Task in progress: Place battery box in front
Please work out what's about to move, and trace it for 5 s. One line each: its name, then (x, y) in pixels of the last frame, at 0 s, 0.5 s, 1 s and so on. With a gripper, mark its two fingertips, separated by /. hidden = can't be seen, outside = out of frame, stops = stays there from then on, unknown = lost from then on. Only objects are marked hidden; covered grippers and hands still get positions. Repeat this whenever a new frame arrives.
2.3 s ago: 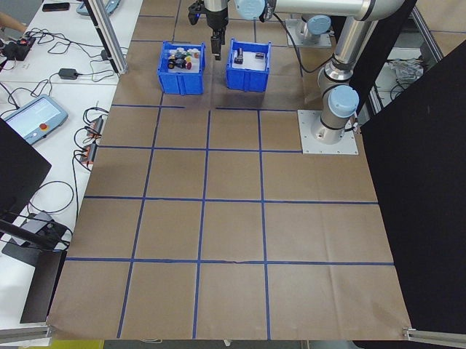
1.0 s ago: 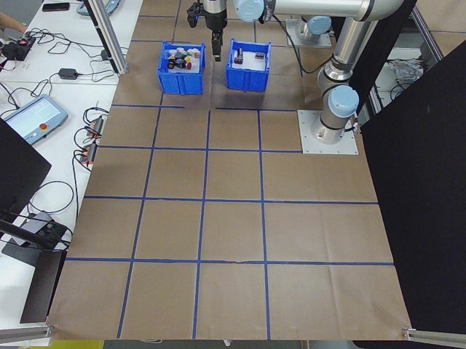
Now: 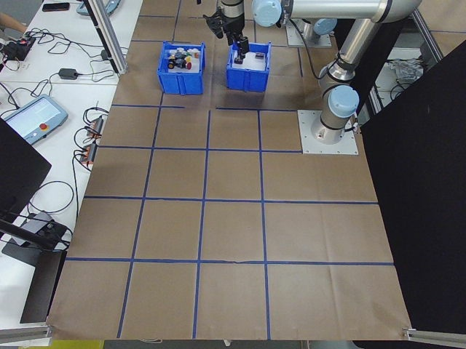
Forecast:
blue bin of colorful buttons: (181, 68) (181, 68) (181, 68) (181, 68) (181, 68) (179, 61) (174, 45) (172, 28) (181, 10) (192, 2) (205, 2)
blue bin with dark batteries: (248, 65) (248, 65) (248, 65) (248, 65) (248, 65) (248, 65) (246, 65) (242, 66) (227, 71) (205, 69) (180, 62)
robot's left gripper: (242, 58)/(231, 46) (274, 59)/(256, 54) (283, 56)/(264, 55) (277, 56)/(259, 56) (273, 58)/(256, 57) (274, 61)/(259, 61) (266, 63)/(266, 63) (262, 57)/(262, 57) (249, 65)/(249, 65) (225, 68)/(224, 68) (199, 60)/(197, 59)
robot's right gripper: (199, 5)/outside (201, 23)/(184, 19) (210, 47)/(192, 46) (210, 57)/(192, 57) (205, 65)/(198, 64) (200, 63)/(200, 63) (196, 51)/(196, 51) (190, 20)/(190, 20) outside outside outside

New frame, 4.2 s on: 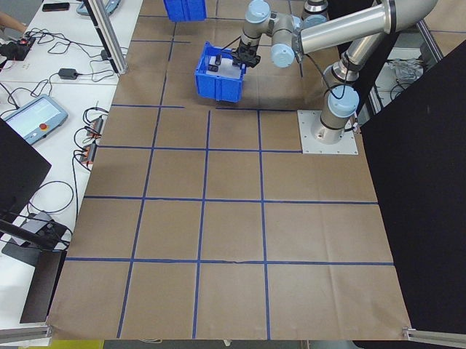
blue bin of colorful buttons: (185, 3) (198, 2) (209, 2) (213, 3) (216, 4) (221, 15) (227, 31) (233, 41) (237, 51) (238, 55) (239, 59)
blue bin with dark batteries: (220, 73) (195, 66) (172, 61) (171, 63) stops
robot's left gripper: (241, 69)/(241, 69) (211, 66)/(211, 66) (192, 55)/(189, 55) (188, 53)/(182, 52) (193, 52)/(185, 51) (200, 46)/(191, 45) (214, 53)/(200, 46) (214, 65)/(209, 53) (217, 75)/(220, 62) (215, 73)/(218, 59) (217, 63)/(219, 49)
robot's right gripper: outside outside outside outside outside (237, 10)/(237, 10) (243, 23)/(243, 23) (250, 32)/(250, 32) (254, 45)/(254, 45) (255, 50)/(254, 50) (264, 50)/(247, 48)

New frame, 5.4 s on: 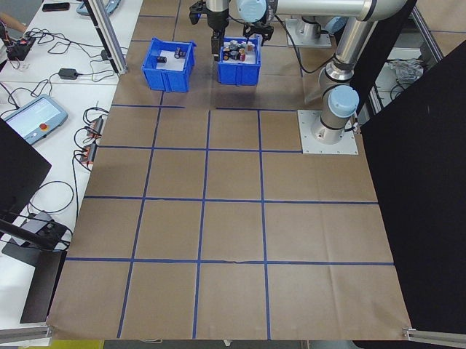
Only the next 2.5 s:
robot's right gripper: (262, 46)/(246, 43) (253, 26)/(237, 19) (240, 13)/(230, 3) outside outside outside

